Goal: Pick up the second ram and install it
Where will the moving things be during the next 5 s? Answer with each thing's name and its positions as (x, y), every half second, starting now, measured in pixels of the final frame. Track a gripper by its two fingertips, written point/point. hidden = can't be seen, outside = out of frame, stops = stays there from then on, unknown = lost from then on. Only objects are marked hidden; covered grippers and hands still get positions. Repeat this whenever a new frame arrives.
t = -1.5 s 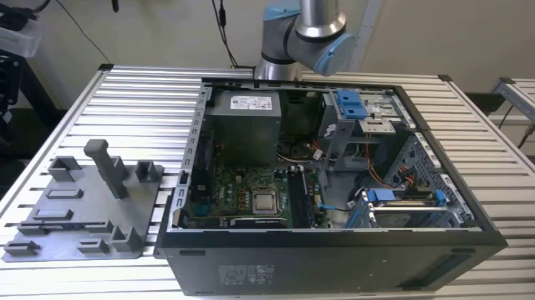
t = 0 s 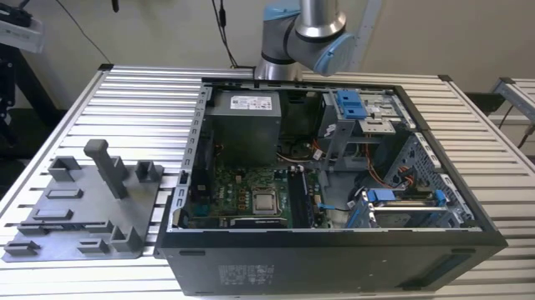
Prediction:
gripper: (7, 147)/(7, 148) (7, 148)/(7, 149) (7, 150)/(6, 150) (7, 151)/(6, 151) (7, 153)/(6, 153) (6, 153)/(6, 153) (6, 153)/(6, 153) (7, 153)/(6, 154) (11, 148)/(1, 159) (14, 142)/outside (13, 142)/outside

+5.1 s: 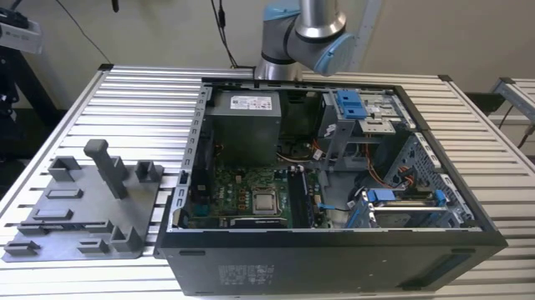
gripper: (14, 142)/outside (16, 139)/(1, 160) (11, 140)/outside (13, 141)/outside (13, 141)/outside (15, 144)/outside (18, 148)/(3, 170) (22, 151)/(7, 173) (24, 155)/(8, 177) stops

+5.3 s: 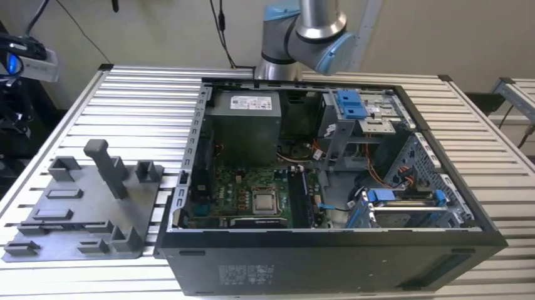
gripper: (27, 157)/(13, 179) (30, 159)/(15, 181) (33, 161)/(19, 183) (36, 163)/(22, 184) (37, 165)/(23, 186) (39, 167)/(26, 188) (40, 168)/(27, 190) (42, 170)/(29, 191) (44, 173)/(31, 194) (46, 176)/(34, 197) (49, 179)/(37, 200)

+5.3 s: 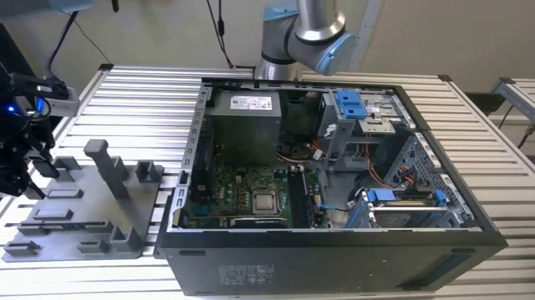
gripper: (50, 181)/(38, 202) (52, 183)/(40, 204) (54, 187)/(42, 207) (55, 190)/(44, 211) (56, 193)/(45, 214) (58, 195)/(47, 216) (59, 198)/(48, 218) (59, 200)/(49, 221) (60, 203)/(49, 223) (60, 205)/(50, 225) (60, 207)/(50, 228)

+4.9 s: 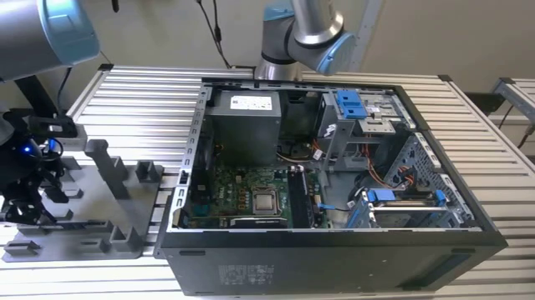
gripper: (60, 207)/(50, 227) (61, 210)/(51, 230) (61, 213)/(51, 234) (61, 216)/(51, 237) (64, 218)/(55, 239) stops

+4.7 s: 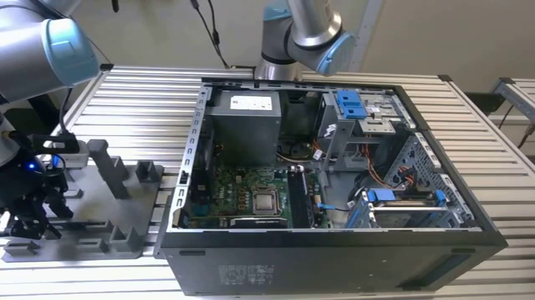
gripper: (65, 220)/(55, 241) (64, 221)/(55, 240) (62, 226)/(57, 235) (61, 227)/(57, 235) (59, 229)/(58, 232) (59, 230)/(58, 232) (57, 229)/(57, 231) (56, 228)/(55, 230) (54, 226)/(53, 228) (52, 224)/(51, 226) (50, 221)/(49, 224)

